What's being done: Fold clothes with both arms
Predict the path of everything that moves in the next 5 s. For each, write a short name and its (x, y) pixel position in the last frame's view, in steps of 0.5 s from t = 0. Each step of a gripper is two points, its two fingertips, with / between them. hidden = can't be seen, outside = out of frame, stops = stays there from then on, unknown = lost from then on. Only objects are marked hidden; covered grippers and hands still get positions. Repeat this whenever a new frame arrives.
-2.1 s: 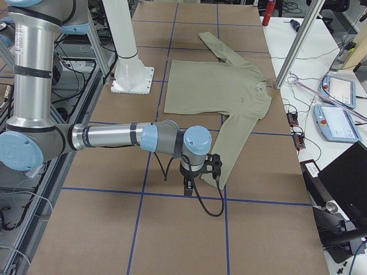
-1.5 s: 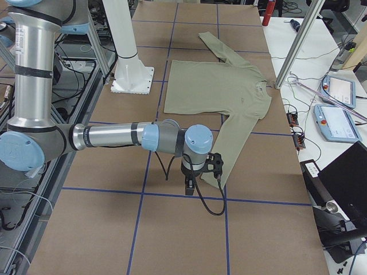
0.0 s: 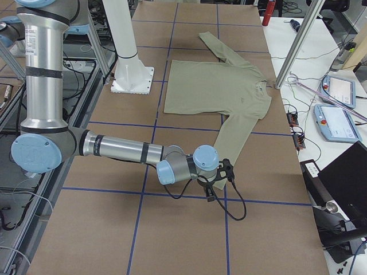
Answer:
robot's right gripper: (205, 177)/(209, 196) (213, 174)/(217, 191) (215, 175)/(219, 191) (212, 173)/(216, 189) (210, 174)/(214, 190) (209, 175)/(213, 191) (210, 179)/(212, 189) (211, 180)/(212, 184) (214, 173)/(214, 174) (221, 142)/(222, 143) (235, 101)/(235, 102)

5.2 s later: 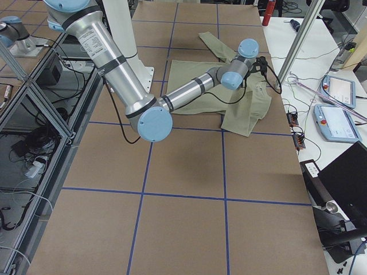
robot's left gripper: outside/(216, 2) outside/(216, 2) outside/(215, 2) outside/(215, 2) outside/(215, 3) outside/(215, 3) (220, 0)/(218, 5) (218, 13)/(218, 17) (209, 25)/(211, 29) (204, 29)/(207, 34) (203, 30)/(207, 35)
robot's right gripper: (239, 88)/(239, 88) (246, 56)/(246, 56) (235, 47)/(236, 47) (225, 55)/(225, 55) (226, 56)/(226, 57) (228, 46)/(231, 54) (227, 46)/(230, 55) (224, 51)/(225, 60) (226, 63)/(226, 73) (223, 73)/(224, 83) (221, 75)/(222, 85)

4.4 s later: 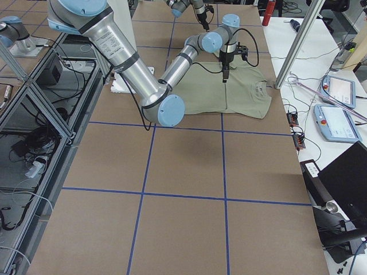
robot's left gripper: (205, 29)/(208, 34) (204, 30)/(207, 34) (203, 30)/(206, 35) (203, 31)/(206, 36) (202, 33)/(205, 36) (202, 33)/(205, 37) (203, 34)/(204, 35) (204, 33)/(204, 33) (209, 37)/(210, 37) (224, 37)/(224, 37) (239, 40)/(240, 40)
robot's right gripper: (224, 72)/(225, 82) (221, 74)/(222, 85) (221, 75)/(222, 85) (221, 75)/(222, 85) (221, 75)/(222, 85) (221, 75)/(222, 85) (221, 75)/(222, 85) (221, 77)/(222, 87) (223, 87)/(224, 98) (221, 103)/(223, 115) (215, 117)/(218, 131)

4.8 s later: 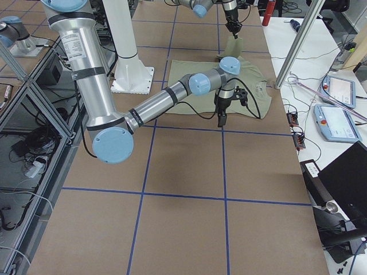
robot's left gripper: (234, 39)/(234, 39) (243, 42)/(244, 42) (230, 62)/(231, 62) (224, 80)/(225, 80) (213, 91)/(215, 91) (209, 90)/(219, 90) (210, 88)/(218, 90) (204, 67)/(208, 71) (198, 44)/(199, 49) (197, 41)/(198, 45) (197, 41)/(197, 45)
robot's right gripper: (218, 112)/(220, 125) (212, 123)/(214, 137) (211, 127)/(213, 141) (212, 127)/(214, 141) (213, 126)/(214, 140) (212, 122)/(214, 137) (212, 117)/(213, 132) (206, 111)/(205, 124) (187, 104)/(185, 117) (174, 104)/(171, 115) (170, 106)/(167, 116)

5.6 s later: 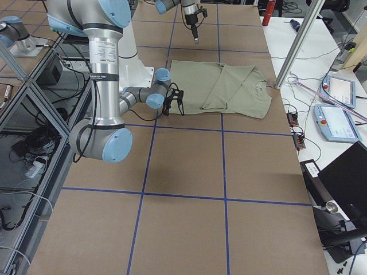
robot's left gripper: (196, 40)/(197, 44) (196, 40)/(197, 44) (196, 41)/(197, 45) (188, 47)/(189, 52) (176, 53)/(177, 60) (177, 55)/(178, 62) (177, 57)/(178, 64) (177, 57)/(178, 64) (176, 57)/(178, 63) (174, 59)/(175, 64) (173, 60)/(174, 65)
robot's right gripper: (169, 107)/(167, 115) (168, 110)/(167, 114) (167, 111)/(167, 111) (168, 106)/(168, 106) (169, 102)/(169, 102) (171, 102)/(170, 102) stops

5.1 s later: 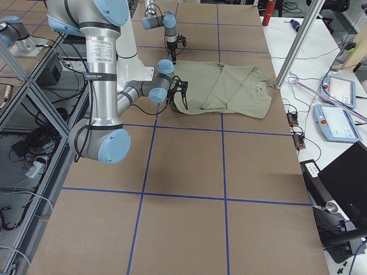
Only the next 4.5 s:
olive green long-sleeve shirt: (218, 88) (218, 88) (218, 88) (218, 87) (215, 86) (209, 85) (203, 85) (203, 84) (208, 83) (213, 82)
robot's left gripper: (173, 60)/(174, 65) (173, 61)/(174, 64) (173, 61)/(174, 63) (173, 60)/(173, 60) (167, 54)/(167, 55) (150, 46)/(150, 47) (151, 43)/(151, 43) (175, 39)/(175, 39) (199, 38)/(199, 38) (213, 43)/(214, 43)
robot's right gripper: (172, 102)/(172, 102) (172, 102)/(172, 103) (173, 103)/(172, 104) (173, 103)/(172, 103) (165, 100)/(165, 101) (150, 92)/(150, 92) (158, 87)/(158, 88) (186, 86)/(186, 87) (215, 83)/(215, 84) (231, 86)/(231, 87)

